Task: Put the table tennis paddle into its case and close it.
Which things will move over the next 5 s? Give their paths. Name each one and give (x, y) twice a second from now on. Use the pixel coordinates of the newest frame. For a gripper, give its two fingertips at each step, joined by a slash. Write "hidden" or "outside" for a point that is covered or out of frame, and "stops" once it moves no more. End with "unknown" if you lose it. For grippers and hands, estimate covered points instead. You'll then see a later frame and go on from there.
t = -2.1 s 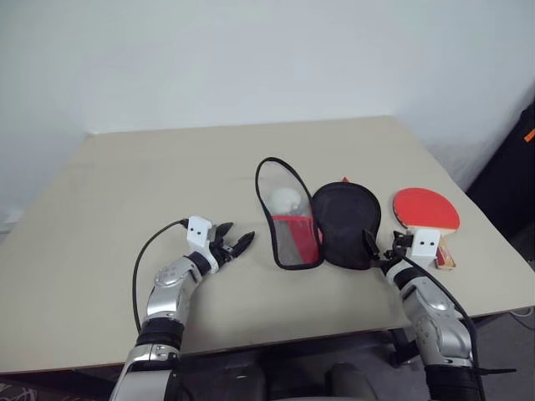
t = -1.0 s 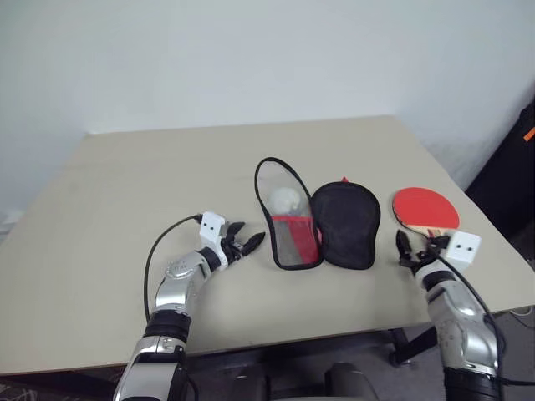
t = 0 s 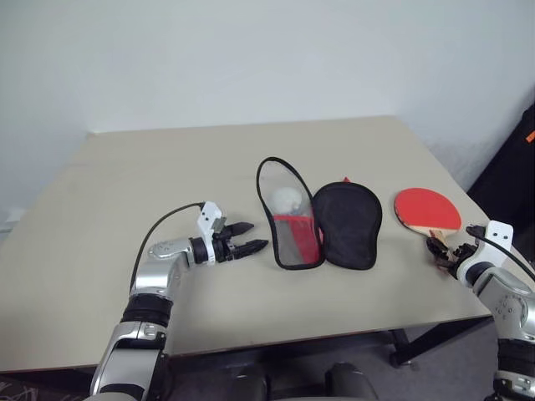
red table tennis paddle: (427, 220) (424, 217) (412, 209) (372, 186) (351, 206) (349, 211) stops
red and black paddle case: (319, 221) (316, 219) (312, 218) (314, 219) (316, 219) (317, 220) (318, 220) (342, 215) (346, 222) stops
left gripper: (255, 226)/(269, 241) (256, 226)/(270, 243) (256, 226)/(270, 244) (260, 231)/(272, 247) (265, 231)/(275, 249) (267, 231)/(277, 249) (274, 226)/(284, 246) (319, 223)/(331, 240) (318, 225)/(334, 233) (336, 231)/(341, 235) (344, 243)/(349, 246)
right gripper: (428, 238)/(454, 247) (425, 236)/(437, 241) (413, 230)/(420, 232) (371, 214)/(378, 216) (350, 229)/(357, 231) (349, 231)/(358, 233) (346, 225)/(371, 229) (428, 179)/(454, 198) (435, 188)/(457, 211) (432, 191)/(452, 214) (435, 195)/(455, 219)

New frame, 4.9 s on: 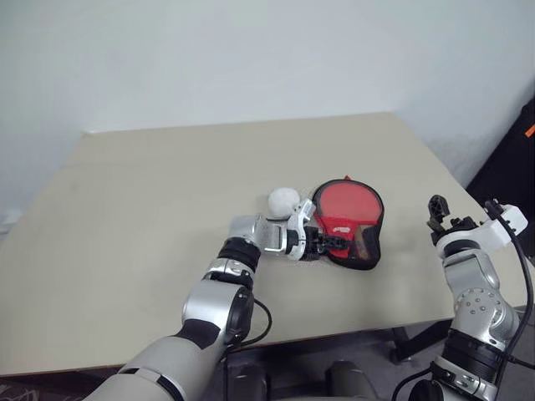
red table tennis paddle: (351, 214) (347, 215) (328, 246) (314, 270) stops
red and black paddle case: (349, 222) (346, 222) (324, 255) (308, 280) stops
blue and white plush keychain: (284, 203) (281, 205) (277, 209) (274, 212) (270, 212) stops
left gripper: (345, 241)/(350, 245) (338, 249)/(342, 252) (300, 281)/(303, 286) (271, 306)/(274, 311) (289, 285)/(293, 298) (306, 265)/(312, 285) (308, 256)/(308, 286) (305, 253)/(307, 282) (306, 253)/(309, 282) (304, 251)/(309, 279) (302, 251)/(308, 278)
right gripper: (436, 195)/(456, 219) (435, 195)/(454, 219) (426, 200)/(446, 222) (417, 203)/(437, 225) (412, 199)/(433, 220) (407, 195)/(429, 214) (398, 186)/(422, 203) (343, 177)/(370, 183) (285, 199)/(308, 197) (254, 206)/(276, 196) (260, 217)/(269, 211)

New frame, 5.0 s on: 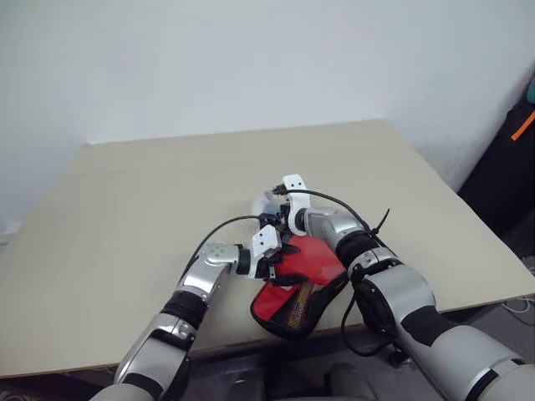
red table tennis paddle: (313, 272) (313, 272) (313, 272) (318, 270) (326, 271) (324, 274) (324, 277) (324, 277) (323, 277) (319, 274) (314, 269)
red and black paddle case: (305, 280) (305, 280) (305, 280) (309, 278) (316, 279) (315, 282) (314, 287) (314, 287) (313, 287) (309, 283) (306, 278)
blue and white plush keychain: (267, 211) (293, 201) (329, 198) (382, 214) (398, 239) (382, 268) (360, 298) (344, 327) (334, 338) (320, 330) (305, 315)
left gripper: (302, 251)/(308, 278) (302, 251)/(308, 278) (302, 251)/(308, 278) (308, 251)/(313, 280) (313, 252)/(317, 281) (313, 254)/(316, 283) (314, 255)/(316, 285) (313, 256)/(315, 285) (312, 256)/(313, 285) (307, 253)/(309, 281) (302, 250)/(304, 277)
right gripper: (260, 217)/(269, 211) (285, 204)/(293, 200) (319, 198)/(327, 195) (380, 221)/(385, 217) (398, 248)/(404, 245) (384, 276)/(390, 273) (363, 308)/(369, 306) (348, 339)/(354, 337) (339, 352)/(346, 349) (324, 341)/(331, 339) (309, 323)/(316, 321)

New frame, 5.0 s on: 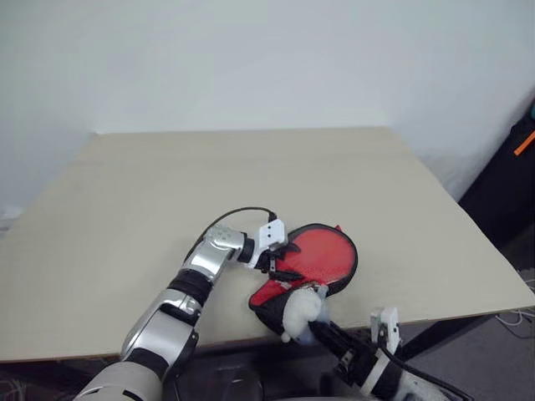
red table tennis paddle: (314, 269) (318, 271) (321, 274) (322, 271) (327, 273) (338, 274) (340, 274) (339, 274) (337, 274) (336, 273) (331, 271)
red and black paddle case: (306, 278) (309, 280) (312, 283) (314, 282) (319, 284) (328, 284) (330, 284) (329, 284) (327, 284) (326, 283) (323, 281)
blue and white plush keychain: (305, 315) (325, 305) (352, 300) (361, 278) (373, 266) (369, 296) (346, 327) (335, 349) (339, 362) (343, 375) (333, 358)
left gripper: (302, 250)/(304, 277) (302, 251)/(305, 278) (303, 253)/(306, 280) (302, 248)/(308, 273) (310, 245)/(318, 269) (331, 249)/(336, 276) (338, 251)/(343, 279) (336, 251)/(343, 277) (333, 250)/(341, 274) (329, 248)/(339, 271) (317, 249)/(325, 271)
right gripper: (309, 323)/(316, 321) (328, 314)/(335, 312) (355, 311)/(362, 308) (363, 286)/(370, 285) (374, 275)/(381, 273) (371, 305)/(378, 304) (351, 340)/(358, 338) (343, 347)/(353, 343) (351, 333)/(365, 325) (359, 319)/(378, 307) (362, 269)/(383, 263)

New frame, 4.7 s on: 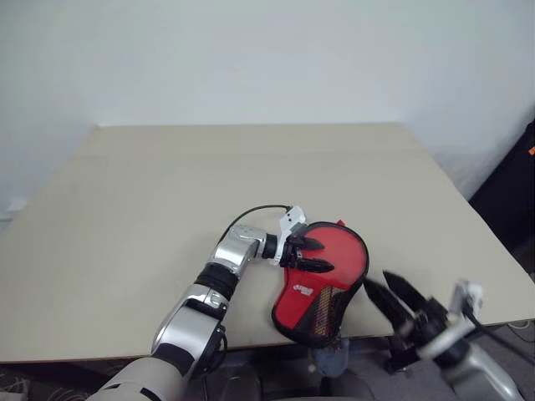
red table tennis paddle: (331, 272) (331, 271) (332, 270) (332, 269) (333, 268) (351, 243) (363, 234) (373, 230) stops
red and black paddle case: (322, 282) (323, 281) (325, 280) (326, 280) (327, 278) (346, 251) (358, 240) (367, 235) (371, 231) stops
blue and white plush keychain: (330, 357) (335, 359) (341, 361) (345, 360) (345, 357) (355, 355) (365, 335) (376, 311) (381, 295) stops
left gripper: (325, 246)/(335, 268) (311, 251)/(318, 273) (297, 255)/(301, 279) (295, 256)/(297, 281) (297, 256)/(300, 279) (296, 255)/(300, 277) (296, 255)/(302, 276) (298, 254)/(305, 276) (298, 253)/(305, 275) (296, 249)/(303, 271) (293, 246)/(301, 267)
right gripper: (364, 279)/(384, 271) (361, 263)/(383, 257) (358, 246)/(382, 244) (357, 244)/(378, 243) (364, 243)/(374, 244) (388, 224)/(394, 221) (402, 223)/(407, 220) (411, 228)/(416, 225) (414, 235)/(424, 230) (396, 256)/(410, 247) (377, 278)/(396, 265)

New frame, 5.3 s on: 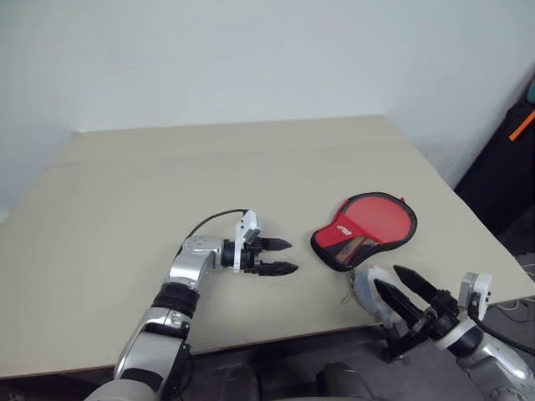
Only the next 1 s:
left gripper: (292, 245)/(298, 267) (277, 263)/(279, 291) (267, 260)/(269, 286)
right gripper: (374, 279)/(394, 266) (372, 272)/(392, 258) (366, 262)/(387, 246)

